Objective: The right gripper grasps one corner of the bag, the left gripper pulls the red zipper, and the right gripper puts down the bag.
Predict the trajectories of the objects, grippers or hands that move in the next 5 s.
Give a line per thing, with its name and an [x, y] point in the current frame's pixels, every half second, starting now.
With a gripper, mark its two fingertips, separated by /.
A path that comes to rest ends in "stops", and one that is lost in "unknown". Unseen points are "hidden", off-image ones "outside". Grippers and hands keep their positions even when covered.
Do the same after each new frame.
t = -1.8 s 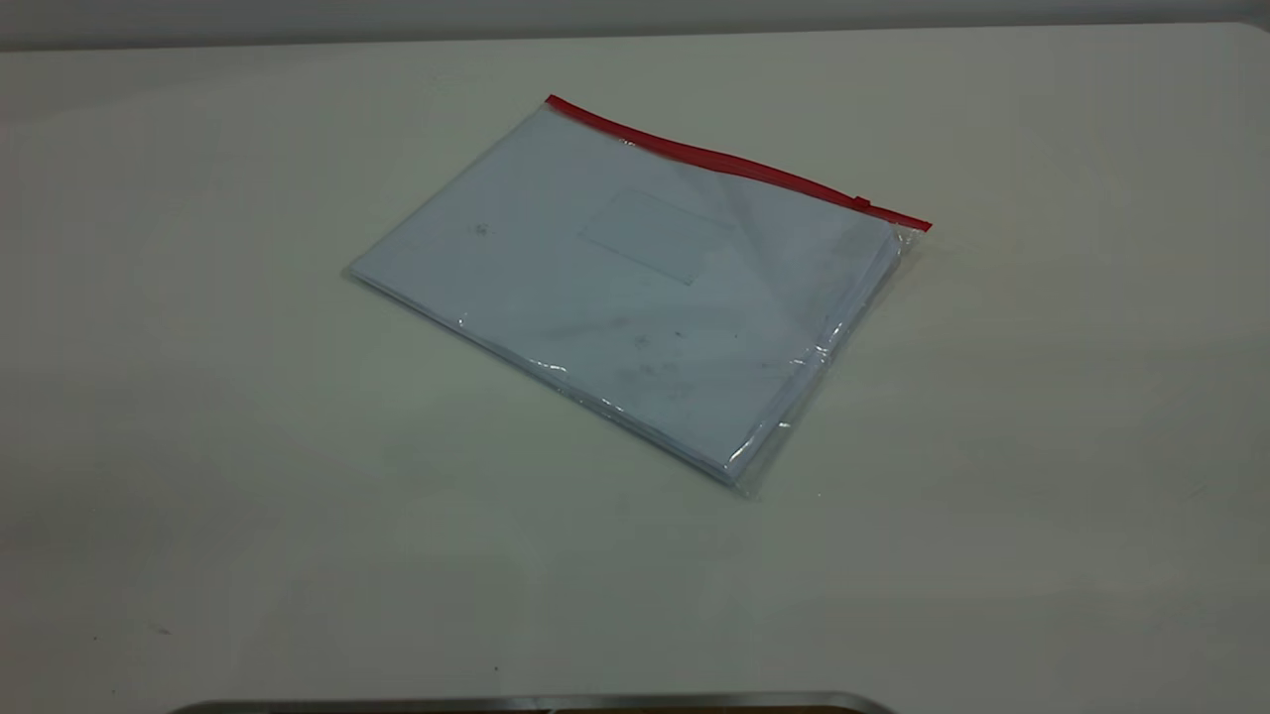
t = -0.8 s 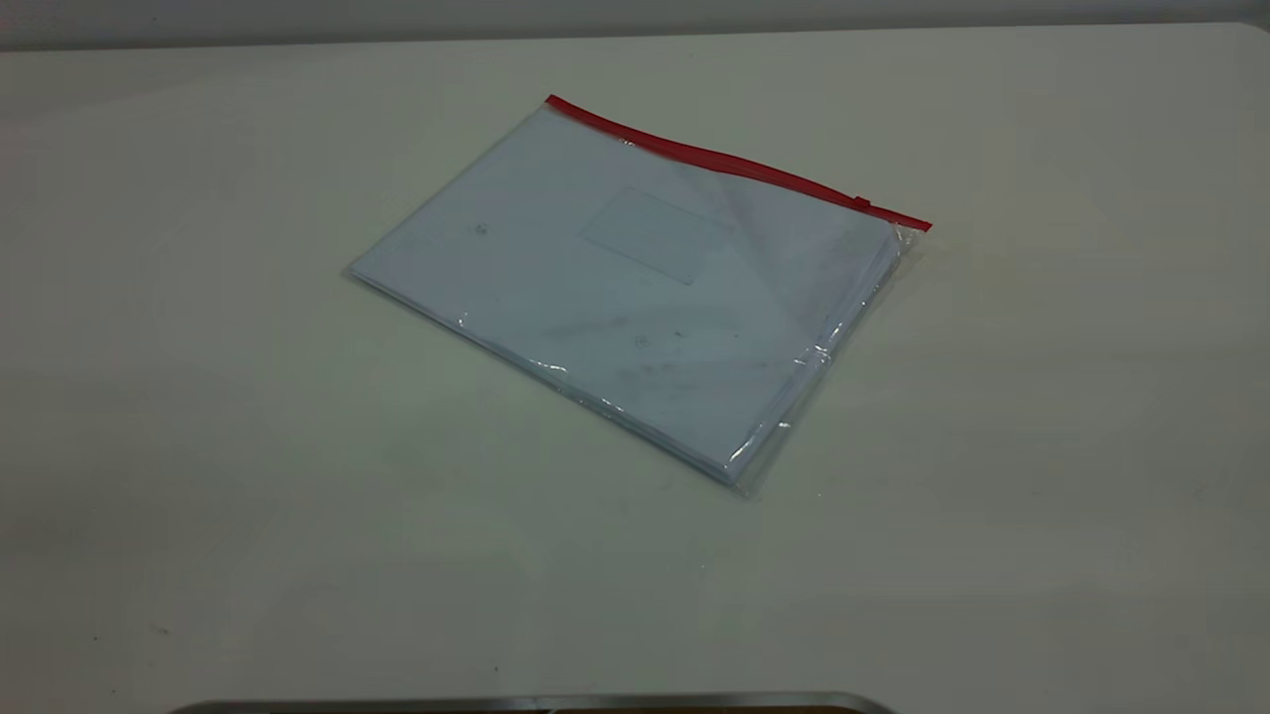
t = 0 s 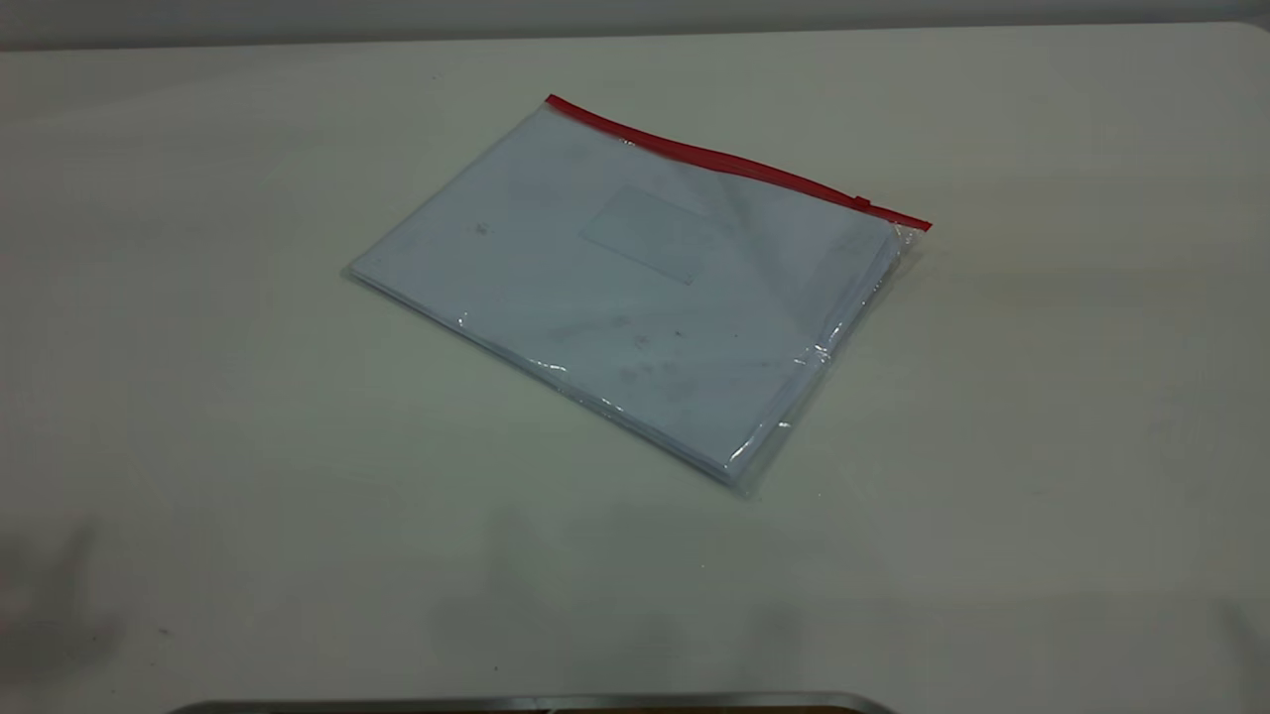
clear document bag with red zipper: [641, 280] [641, 280] [641, 280] [641, 280] [641, 280] [641, 279] [639, 275] [629, 283] [593, 315] [522, 375] [500, 389]
robot's left gripper: outside outside outside outside outside outside outside outside [400, 35]/[439, 55] [542, 102]/[549, 142] [619, 165]/[614, 215]
robot's right gripper: outside outside [1092, 180]/[1177, 190] [879, 171]/[932, 188] [901, 241]/[946, 260] [874, 245]/[912, 260] [847, 226]/[871, 239] [841, 222]/[842, 222] [763, 248]/[764, 247] [703, 240]/[703, 239] [687, 241]/[687, 240]

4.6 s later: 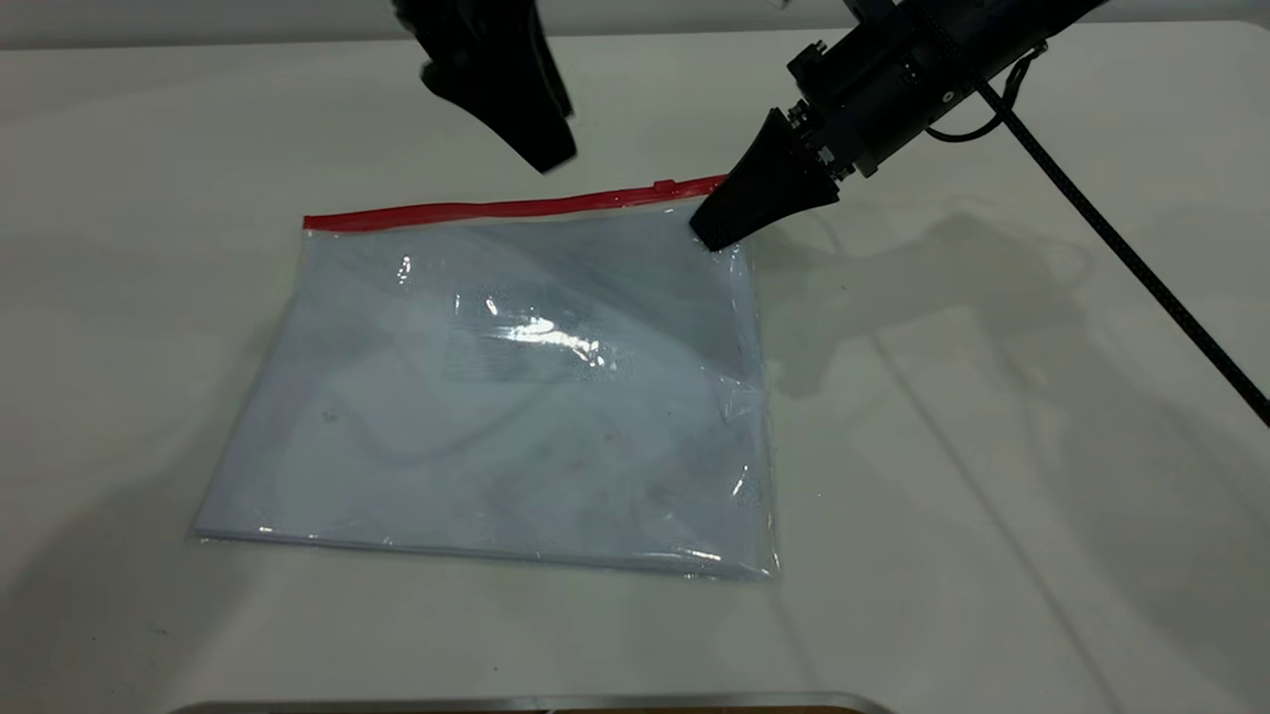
clear document bag with red zipper: [508, 387] [498, 390] [496, 391] [496, 391] [496, 391] [498, 390] [500, 389] [572, 366] [664, 344] [682, 334] [679, 329]
robot's left gripper: [562, 117]/[564, 160] [624, 167]/[621, 217] [659, 173]/[659, 223] [658, 174]/[659, 216] [658, 175]/[659, 209] [675, 195]/[676, 222] [678, 209]/[678, 213] [681, 190]/[682, 193] [579, 194]/[579, 197] [451, 204]/[452, 208] [415, 210]/[416, 214]
robot's right gripper: [701, 235]/[702, 234] [686, 241]/[686, 240] [686, 241]/[686, 240] [686, 241]/[686, 240] [686, 241]/[686, 240] [686, 242]/[687, 240] [690, 239]/[690, 238] [752, 200]/[752, 200] [865, 160]/[866, 160] [879, 156]/[880, 156] [876, 153]/[880, 154]

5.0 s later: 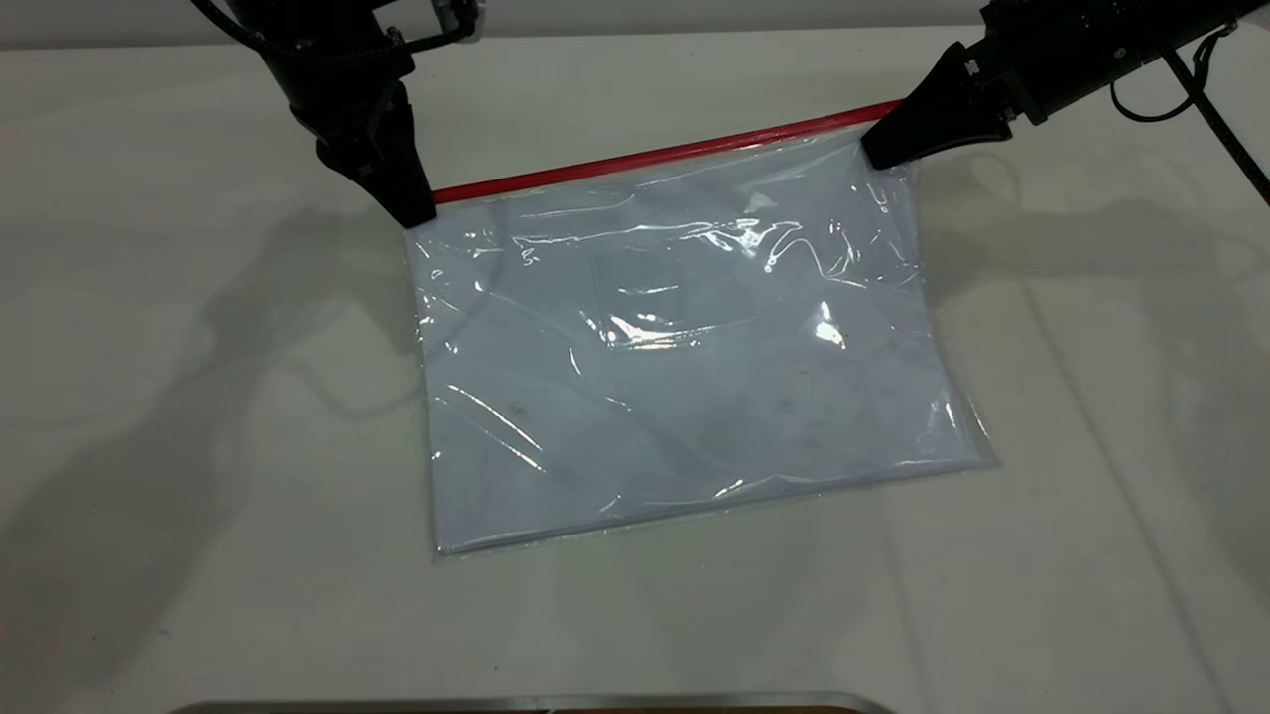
clear document bag with red zipper: [679, 329] [653, 359] stops
robot's left gripper: [415, 210]/[416, 214] [390, 171]/[405, 207] outside outside outside outside outside outside outside outside outside
robot's right gripper: [876, 153]/[880, 154] [882, 145]/[912, 147] outside outside outside outside outside outside outside stops

